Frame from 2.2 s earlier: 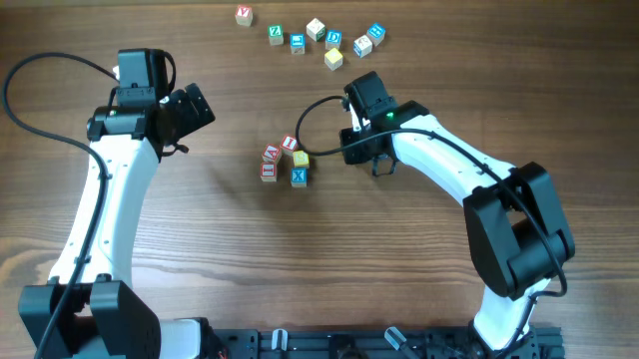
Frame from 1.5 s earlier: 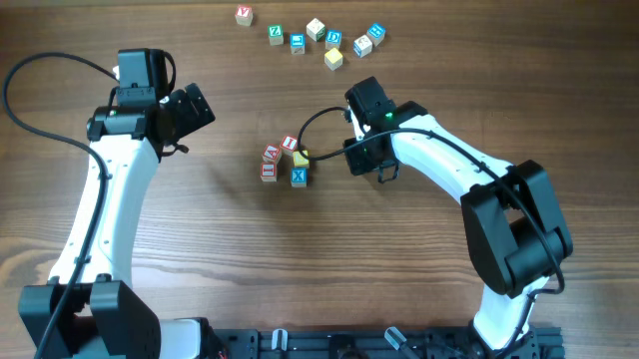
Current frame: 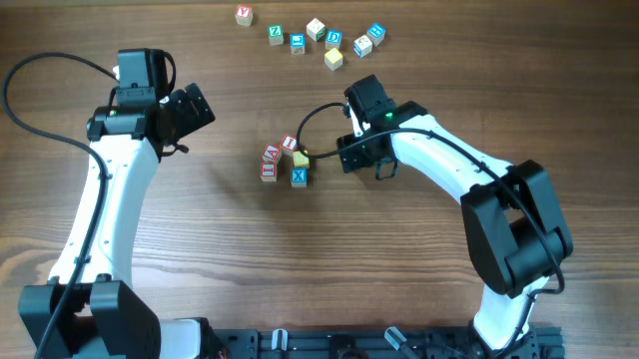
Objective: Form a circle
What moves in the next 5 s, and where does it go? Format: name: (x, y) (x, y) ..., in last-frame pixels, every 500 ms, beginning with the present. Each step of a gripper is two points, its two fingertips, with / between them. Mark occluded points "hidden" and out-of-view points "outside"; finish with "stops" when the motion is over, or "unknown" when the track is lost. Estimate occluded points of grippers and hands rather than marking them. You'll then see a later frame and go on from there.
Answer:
robot's right gripper: (345, 160)/(372, 153) (338, 161)/(379, 151) (346, 159)/(371, 153) (350, 158)/(368, 154) (356, 156)/(369, 154) (297, 196)/(308, 194) (268, 210)/(280, 209) (269, 204)/(287, 203) (272, 200)/(286, 200) (266, 206)/(267, 206) (276, 217)/(276, 217)

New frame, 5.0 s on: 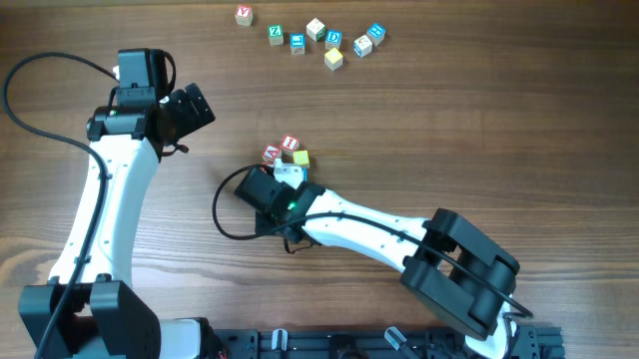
robot's right gripper: (276, 217)/(276, 217) (285, 204)/(285, 204) (262, 201)/(262, 201) (269, 196)/(269, 196) (271, 192)/(272, 192) (263, 183)/(264, 183) (277, 199)/(277, 199) (278, 211)/(278, 211) (281, 213)/(281, 213) (280, 212)/(280, 212) (278, 205)/(279, 205)

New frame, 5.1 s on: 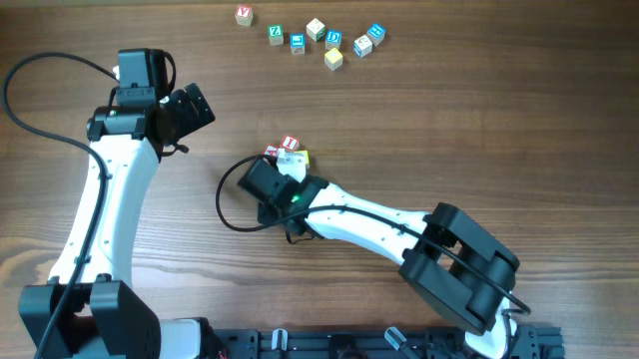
robot's right gripper: (278, 205)/(278, 205) (280, 208)/(281, 208) (279, 207)/(279, 207) (274, 203)/(274, 203) (269, 198)/(288, 196) (271, 196)/(293, 193) (273, 196)/(291, 193) stops

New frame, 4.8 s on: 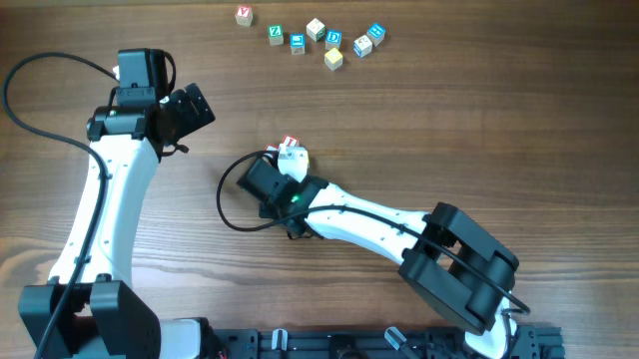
robot's right gripper: (276, 196)/(288, 196) (276, 195)/(288, 195) (273, 194)/(290, 194) (273, 190)/(289, 191) (268, 180)/(268, 180) (267, 192)/(267, 192) (276, 204)/(277, 204) (280, 207)/(280, 207) (280, 208)/(280, 208) (278, 205)/(278, 205) (277, 203)/(278, 203)

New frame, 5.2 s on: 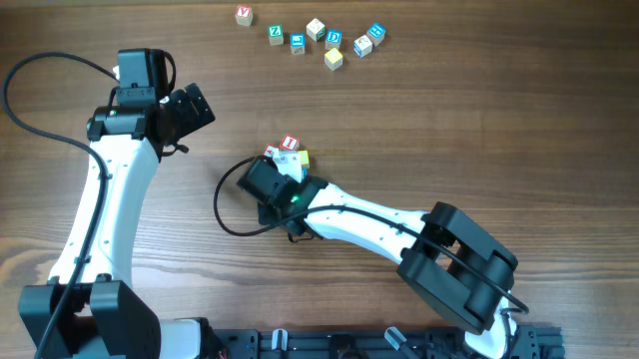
robot's right gripper: (278, 203)/(278, 203) (276, 199)/(276, 199) (279, 201)/(279, 201) (280, 199)/(280, 199) (279, 198)/(280, 198) (275, 178)/(276, 178) (374, 106)/(423, 110) (382, 103)/(432, 107) stops

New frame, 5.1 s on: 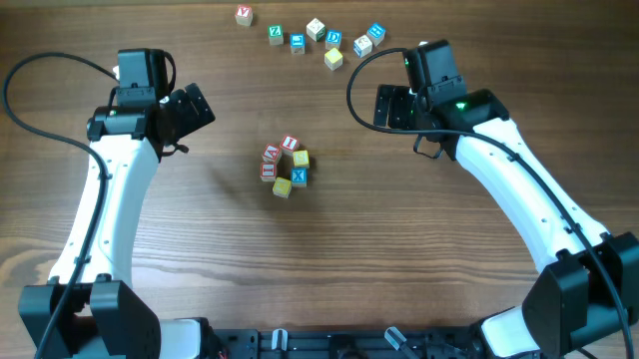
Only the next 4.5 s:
robot's right gripper: (382, 103)/(432, 106) (382, 103)/(432, 106) (382, 103)/(432, 106) (382, 103)/(432, 106) (394, 87)/(448, 91) (455, 81)/(517, 79) (443, 138)/(493, 134) (437, 168)/(484, 163) (436, 179)/(482, 173) (436, 192)/(482, 186)

